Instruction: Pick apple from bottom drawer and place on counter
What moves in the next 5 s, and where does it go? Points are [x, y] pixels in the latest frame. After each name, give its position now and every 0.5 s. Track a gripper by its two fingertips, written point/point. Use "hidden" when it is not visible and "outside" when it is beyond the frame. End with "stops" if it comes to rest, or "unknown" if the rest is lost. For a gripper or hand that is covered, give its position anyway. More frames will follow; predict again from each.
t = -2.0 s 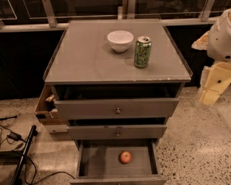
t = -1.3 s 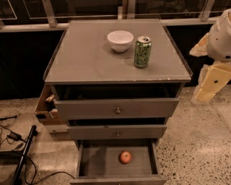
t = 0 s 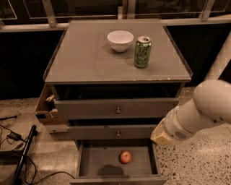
robot gripper with yellow fingers: [151, 139]/[152, 136] [151, 143]/[151, 139] [151, 154]/[151, 151] [148, 155]/[148, 152] [145, 156]/[146, 154] [144, 157]/[145, 155] [141, 161]/[142, 159] [137, 163]/[138, 161] [137, 164]/[138, 162] [135, 163]/[136, 161] [131, 167]/[136, 155]

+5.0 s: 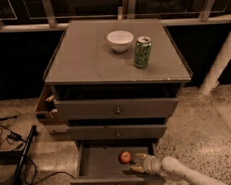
red apple: [126, 157] [126, 157] [126, 157] [126, 157] [126, 157] [125, 157] [125, 158] [126, 158] [127, 159] [132, 152] [134, 150]
robot gripper with yellow fingers: [131, 167]/[136, 155] [128, 171]/[138, 150] [126, 167]/[134, 151] [124, 168]/[132, 150] [121, 168]/[130, 149] [120, 166]/[128, 150] [120, 164]/[126, 151] [121, 165]/[127, 151] [123, 165]/[128, 151] [128, 160]/[132, 145] [129, 158]/[133, 142]

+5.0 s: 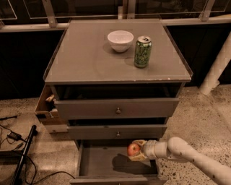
red apple: [134, 150] [137, 143] [138, 133] [139, 120] [140, 107] [136, 85] [130, 80] [141, 76] [159, 68] [172, 64] [172, 61]
robot gripper with yellow fingers: [129, 158]/[133, 142] [130, 152]/[135, 134] [131, 142]/[136, 122] [131, 131]/[137, 108] [131, 119]/[138, 94] [127, 96]/[134, 72] [121, 91]/[128, 68] [130, 86]/[140, 64] [147, 76]/[160, 58] [160, 69]/[173, 55] [161, 64]/[174, 53]

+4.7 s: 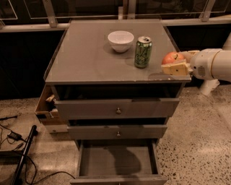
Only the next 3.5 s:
red apple: [174, 63] [171, 60] [169, 60] [166, 60] stops
robot gripper with yellow fingers: [162, 67]/[175, 54] [161, 63]/[174, 52] [158, 62]/[171, 53] [156, 62]/[169, 54] [156, 61]/[168, 54] [156, 61]/[168, 54] [154, 64]/[170, 54] [152, 66]/[173, 55]

